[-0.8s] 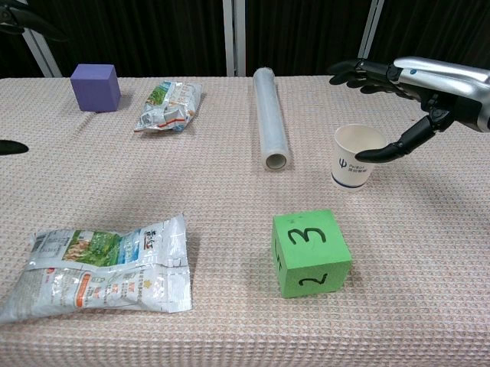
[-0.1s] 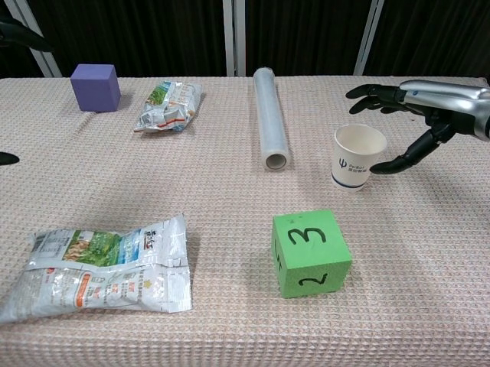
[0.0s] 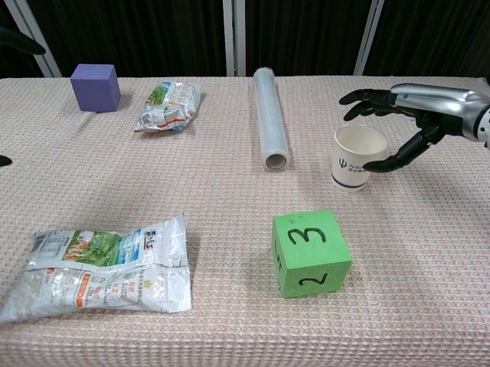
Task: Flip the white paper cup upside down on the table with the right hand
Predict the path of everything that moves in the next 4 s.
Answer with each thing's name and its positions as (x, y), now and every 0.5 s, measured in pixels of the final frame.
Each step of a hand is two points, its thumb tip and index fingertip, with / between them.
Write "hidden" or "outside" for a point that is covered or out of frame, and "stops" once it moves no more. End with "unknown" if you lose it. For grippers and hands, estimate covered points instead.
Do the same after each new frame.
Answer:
white paper cup: (356, 157) (358, 148) (351, 153) (335, 163) (325, 150) (323, 147) (330, 146) (334, 149) (326, 159)
right robot hand: (364, 167)/(340, 102) (361, 147)/(341, 110) (357, 167)/(324, 123) (352, 202)/(303, 133) (372, 170)/(345, 106) (331, 165)/(315, 128) (346, 155)/(314, 126) (360, 147)/(310, 122) (365, 149)/(297, 113)

